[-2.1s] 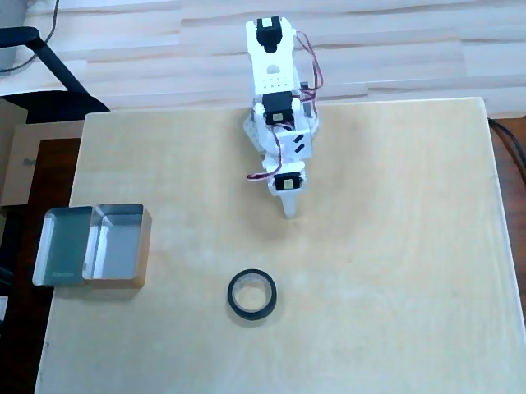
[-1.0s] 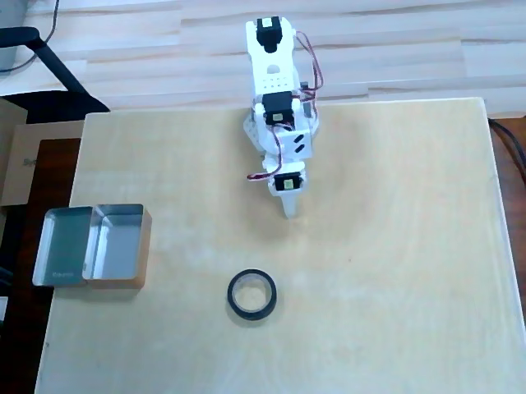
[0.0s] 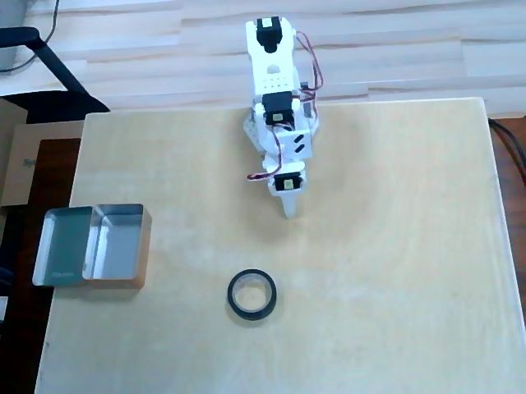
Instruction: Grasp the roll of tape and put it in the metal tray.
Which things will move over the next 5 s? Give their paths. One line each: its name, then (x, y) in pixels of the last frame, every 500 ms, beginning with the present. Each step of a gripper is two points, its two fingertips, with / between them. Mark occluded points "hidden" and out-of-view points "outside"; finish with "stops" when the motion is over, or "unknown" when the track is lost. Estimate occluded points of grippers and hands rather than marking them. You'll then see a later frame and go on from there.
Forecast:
gripper: (291, 216)/(291, 216) (291, 216)/(291, 216) (291, 216)/(291, 216) (291, 216)/(291, 216) (291, 216)/(291, 216) (291, 216)/(291, 216) (288, 184)/(288, 184) (285, 176)/(285, 176) (287, 263)/(287, 263) (258, 259)/(258, 259) (259, 263)/(253, 276)

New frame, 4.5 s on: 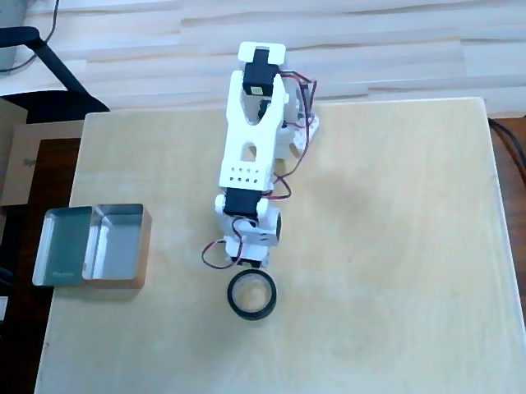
black tape roll: (251, 295) (251, 295) (251, 295) (251, 295) (251, 295) (249, 298) (177, 275) (111, 238) (98, 226) hidden hidden
gripper: (258, 259)/(258, 259) (259, 263)/(253, 276) (259, 271)/(253, 283) (261, 268)/(251, 287) (261, 268)/(253, 287) (261, 270)/(260, 272) (213, 275)/(211, 276) (116, 216)/(114, 217) (119, 217)/(117, 218) (119, 218)/(104, 225) (85, 261)/(66, 266)

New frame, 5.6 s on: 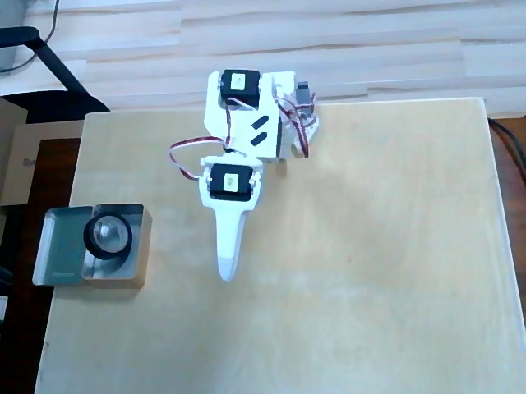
gripper: (225, 278)/(225, 278) (226, 74)/(226, 74) (241, 1)/(241, 1) (260, 195)/(260, 195) (267, 222)/(267, 222) (271, 219)/(271, 219) stops

